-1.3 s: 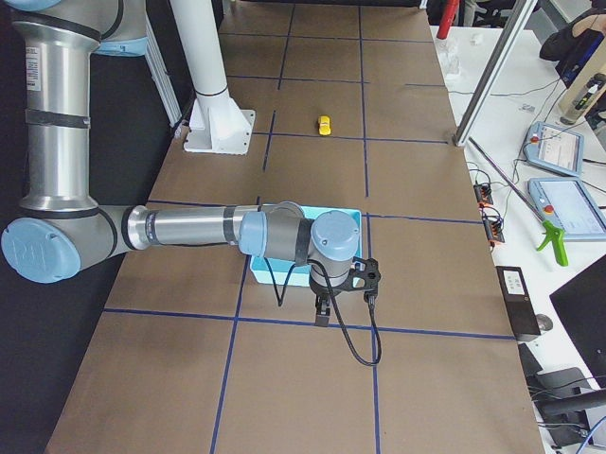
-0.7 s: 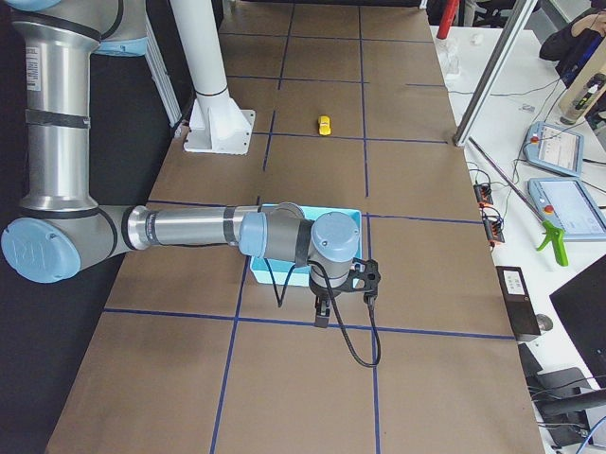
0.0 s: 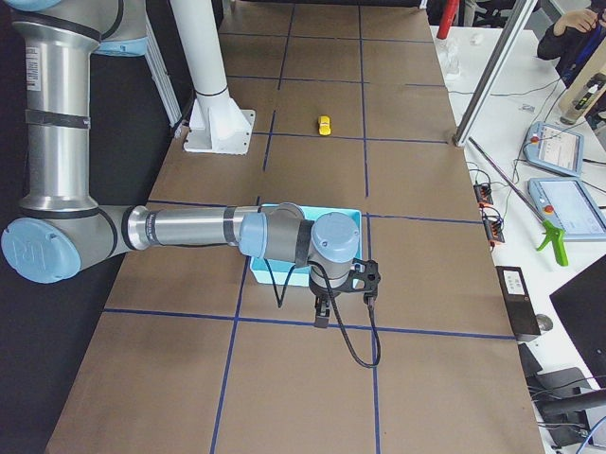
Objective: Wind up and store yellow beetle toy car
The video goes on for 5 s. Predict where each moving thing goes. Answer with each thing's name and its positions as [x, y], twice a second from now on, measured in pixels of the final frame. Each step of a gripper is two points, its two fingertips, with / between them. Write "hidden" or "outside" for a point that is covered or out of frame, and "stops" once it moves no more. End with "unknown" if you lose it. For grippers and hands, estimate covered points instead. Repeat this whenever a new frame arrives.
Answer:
robot's left gripper: outside/[328, 2] outside outside [335, 8]/[325, 14] [333, 29]/[318, 34] [339, 49]/[320, 53] [345, 66]/[325, 68] [348, 86]/[327, 86] [336, 104]/[317, 102] [336, 115]/[316, 113] [333, 121]/[313, 120]

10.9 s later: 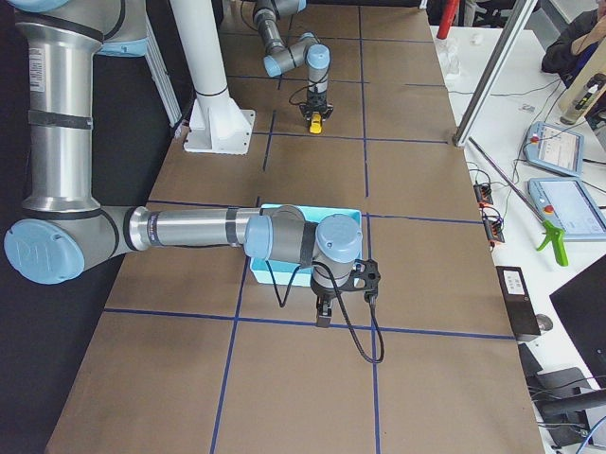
yellow beetle toy car: [315, 123] [314, 119] [312, 138] [309, 170] [307, 202] [307, 206] hidden hidden [307, 206] stops
robot's left gripper: [319, 126]/[310, 125] [318, 121]/[308, 120] [321, 120]/[306, 119] [326, 116]/[306, 115] [335, 100]/[315, 100] [349, 60]/[331, 65] [352, 17]/[338, 24] outside outside outside outside
robot's right gripper: [323, 285]/[321, 319] [323, 285]/[321, 319] [323, 285]/[321, 319] [323, 285]/[321, 319] [323, 287]/[320, 322] [322, 290]/[319, 325] [327, 286]/[324, 321] [333, 251]/[332, 285] [346, 202]/[357, 228] [341, 162]/[360, 180] [318, 147]/[340, 157]

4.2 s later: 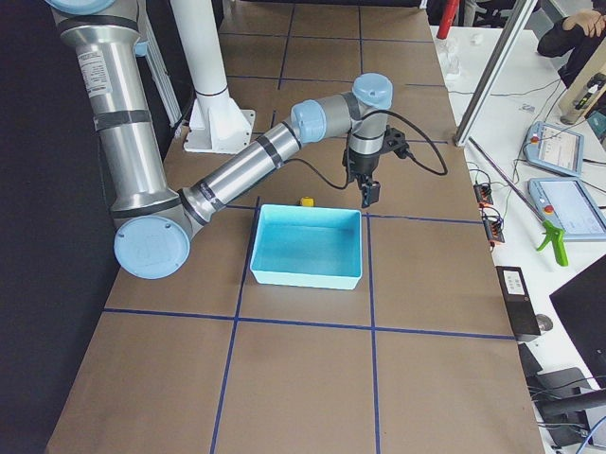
robot's right gripper: [349, 183]/[364, 206] [333, 155]/[354, 170] [308, 148]/[331, 155] [293, 170]/[317, 171] [293, 186]/[317, 186] [293, 194]/[317, 193] [296, 198]/[320, 197] [295, 200]/[319, 199] [293, 204]/[316, 204] [294, 206]/[317, 206] [295, 209]/[316, 210]

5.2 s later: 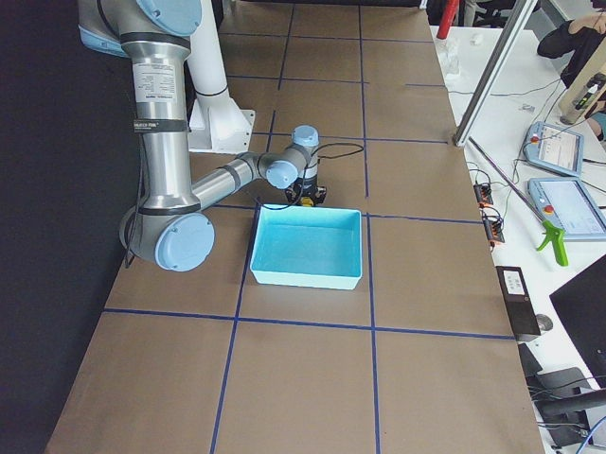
yellow beetle toy car: [307, 206] [313, 190] [320, 173] [323, 193] [321, 223] [311, 236] [300, 249] stops
robot's right gripper: [298, 209]/[313, 209] [301, 198]/[313, 198] [313, 172]/[326, 173] [316, 184]/[330, 184] [317, 229]/[332, 230] [307, 242]/[320, 243] [295, 245]/[308, 246] [294, 244]/[308, 246] [290, 235]/[316, 238] [303, 233]/[331, 240] [316, 244]/[339, 264]

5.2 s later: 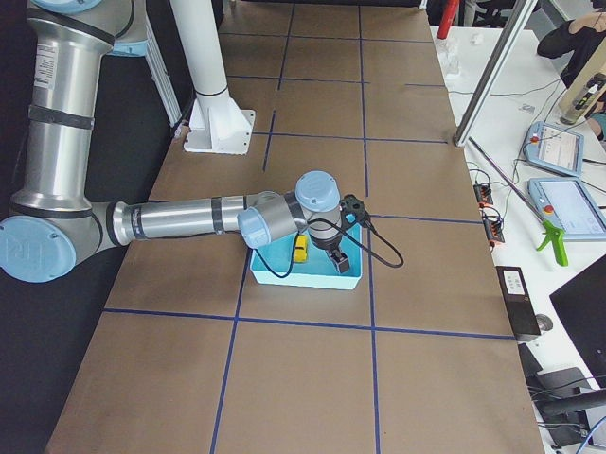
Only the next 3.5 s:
robot's right gripper: [322, 243]/[339, 268] [322, 256]/[325, 288] [313, 284]/[309, 317] [308, 296]/[305, 330] stops

